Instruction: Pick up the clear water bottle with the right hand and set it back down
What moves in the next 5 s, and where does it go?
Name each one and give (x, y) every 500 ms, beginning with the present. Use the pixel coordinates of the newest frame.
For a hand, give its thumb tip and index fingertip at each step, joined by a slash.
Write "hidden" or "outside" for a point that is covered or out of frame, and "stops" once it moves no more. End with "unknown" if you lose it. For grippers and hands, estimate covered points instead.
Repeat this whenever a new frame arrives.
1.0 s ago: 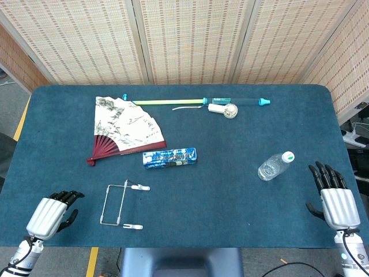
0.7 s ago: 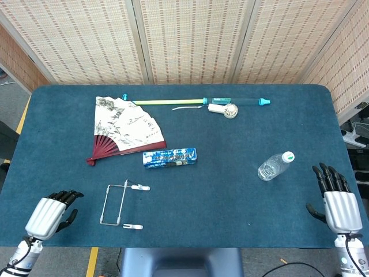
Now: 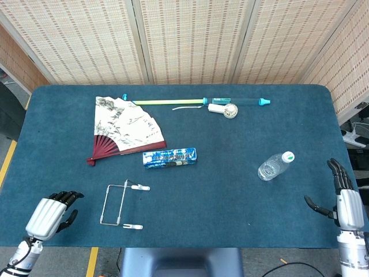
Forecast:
clear water bottle: (274, 166) (274, 166) (274, 166) (274, 167) (272, 167) (279, 169) (297, 173) (291, 181) (291, 183) (302, 171) (295, 174)
right hand: (305, 197)/(327, 161) (296, 185)/(316, 151) (282, 177)/(297, 144) (269, 174)/(279, 142) (263, 176)/(265, 151) (268, 174)/(269, 161) (287, 179)/(288, 163) (281, 187)/(281, 171) (286, 187)/(284, 173) (298, 182)/(294, 162) (284, 182)/(284, 167)

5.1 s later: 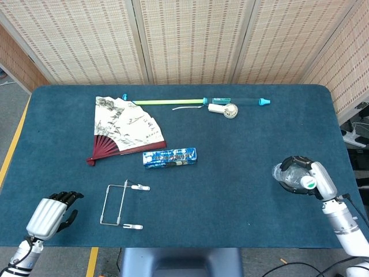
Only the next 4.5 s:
clear water bottle: (292, 175) (293, 179) (299, 171) (278, 180) (281, 176) (272, 175) (275, 171) stops
right hand: (280, 182)/(281, 168) (284, 184)/(284, 170) (287, 176)/(289, 163) (268, 189)/(267, 174) (272, 184)/(272, 170) (262, 181)/(262, 168) (266, 175)/(266, 160) (272, 175)/(274, 148) (286, 182)/(292, 142) (296, 192)/(302, 150)

